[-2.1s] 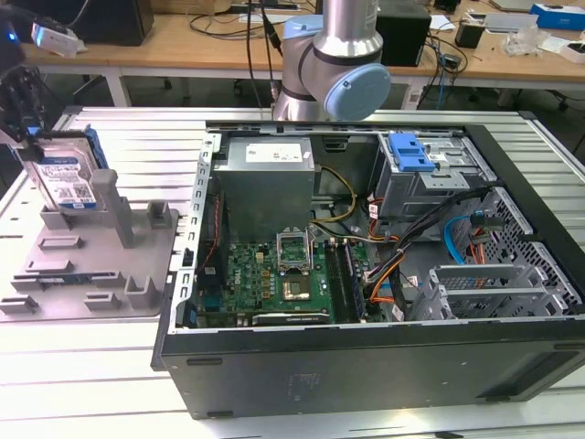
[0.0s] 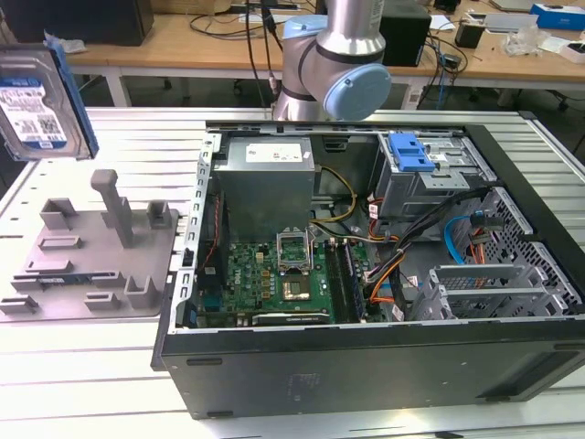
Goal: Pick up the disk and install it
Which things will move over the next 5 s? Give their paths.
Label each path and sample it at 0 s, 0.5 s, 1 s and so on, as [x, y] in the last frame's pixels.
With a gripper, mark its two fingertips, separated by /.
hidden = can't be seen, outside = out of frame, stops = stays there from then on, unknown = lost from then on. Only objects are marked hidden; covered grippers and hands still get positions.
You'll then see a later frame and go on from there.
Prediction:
hard disk in blue caddy: [31, 102] [30, 94] [28, 86] [38, 83] [65, 88] [92, 92] [119, 97] [147, 100] [177, 104] [209, 110] [238, 115]
gripper: outside outside outside outside [23, 54]/[11, 65] [50, 58]/[39, 69] [89, 61]/[80, 73] [120, 65]/[113, 77] [151, 69]/[146, 81] [178, 72]/[174, 85] [212, 77]/[210, 91]

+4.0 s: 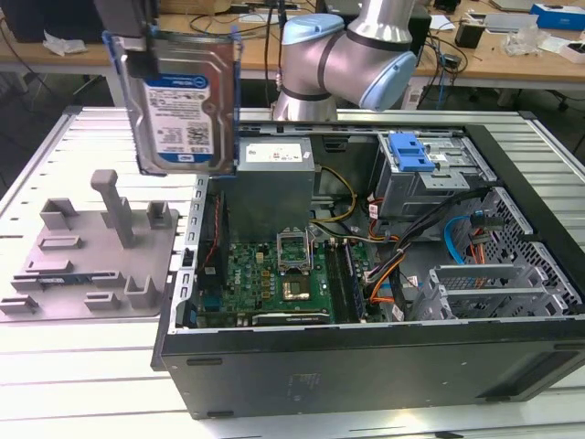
hard disk in blue caddy: [177, 104] [209, 110] [238, 115] [269, 121] [309, 129] [343, 137] [375, 145] [401, 151] stops
gripper: [151, 69]/[146, 81] [178, 72]/[174, 85] [212, 77]/[210, 91] [242, 82]/[242, 96] [283, 90]/[286, 104] [313, 95]/[317, 110] [345, 101]/[352, 117] [373, 106]/[382, 123] stops

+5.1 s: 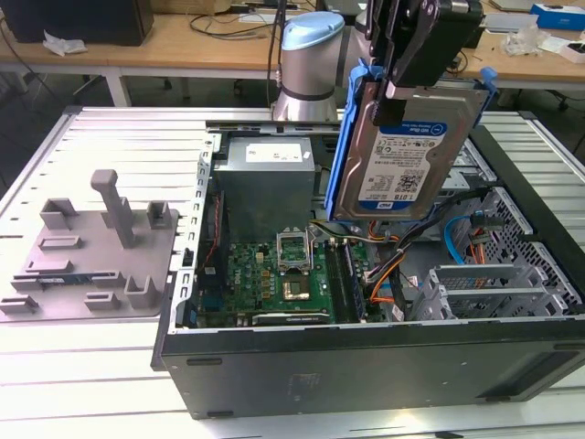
hard disk in blue caddy: [403, 151] [402, 152] [402, 154] [401, 155] [401, 156] [400, 157] [399, 158] [401, 159] [411, 165] [421, 170] [432, 176]
gripper: [374, 106]/[383, 123] [373, 107]/[381, 124] [365, 105]/[373, 123] [369, 111]/[377, 130] [370, 114]/[378, 134] [368, 116]/[376, 136] [368, 117]/[376, 137] [369, 118]/[376, 138] [379, 127]/[388, 149] [391, 134]/[400, 156] [403, 138]/[413, 160]

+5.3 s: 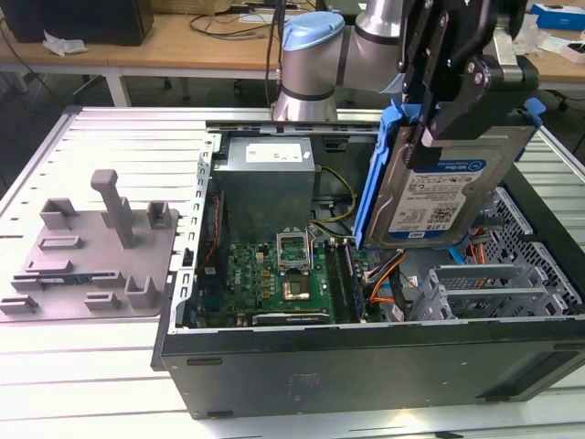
hard disk in blue caddy: [438, 179] [454, 184] [470, 189] [485, 193] [497, 195] [508, 198] [520, 200] [531, 202] stops
gripper: [408, 141]/[418, 163] [419, 147]/[430, 170] [438, 150]/[450, 173] [463, 154]/[476, 178] [480, 157]/[494, 181] [492, 160]/[506, 184] [511, 160]/[526, 184] [519, 161]/[535, 185] stops

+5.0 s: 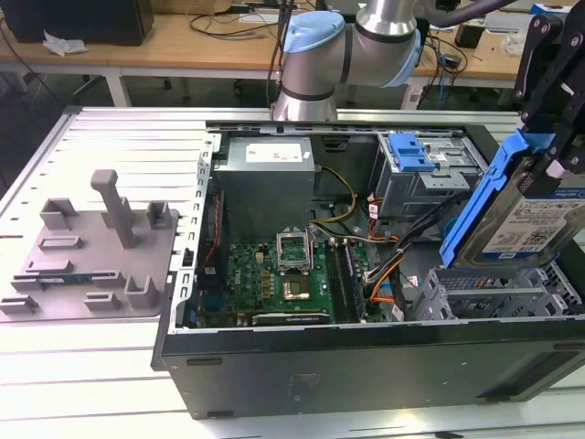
hard disk in blue caddy: [533, 204] [532, 206] [532, 208] [531, 211] [531, 213] [530, 216] [528, 218] [526, 221] [524, 224] [523, 227] [520, 232]
gripper: [518, 164]/[533, 187] [517, 166]/[533, 190] [517, 168]/[533, 192] [517, 171]/[533, 195] [518, 173]/[533, 197] [517, 175]/[533, 199] [516, 178]/[531, 202] [514, 181]/[529, 205] [512, 185]/[527, 209] [510, 188]/[524, 212] [507, 194]/[522, 218]

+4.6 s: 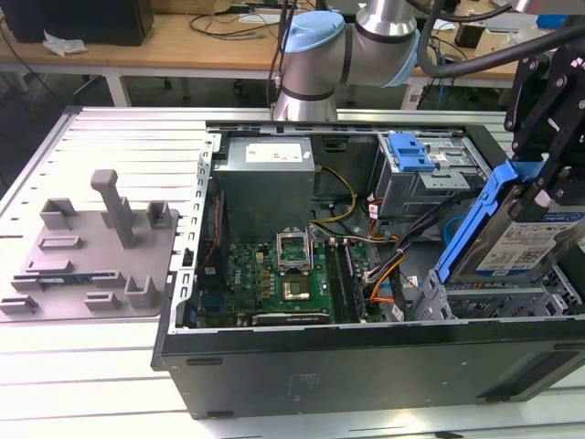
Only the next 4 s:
hard disk in blue caddy: [523, 228] [519, 233] [516, 238] [513, 244] [510, 250] [503, 262] [494, 275] [475, 300] [475, 300]
gripper: [510, 189]/[524, 213] [507, 195]/[521, 219] [506, 200]/[520, 224] [502, 208]/[516, 232] [500, 215]/[513, 239] [495, 226]/[507, 250] [492, 230]/[505, 255] [490, 224]/[508, 260] [490, 224]/[509, 260]

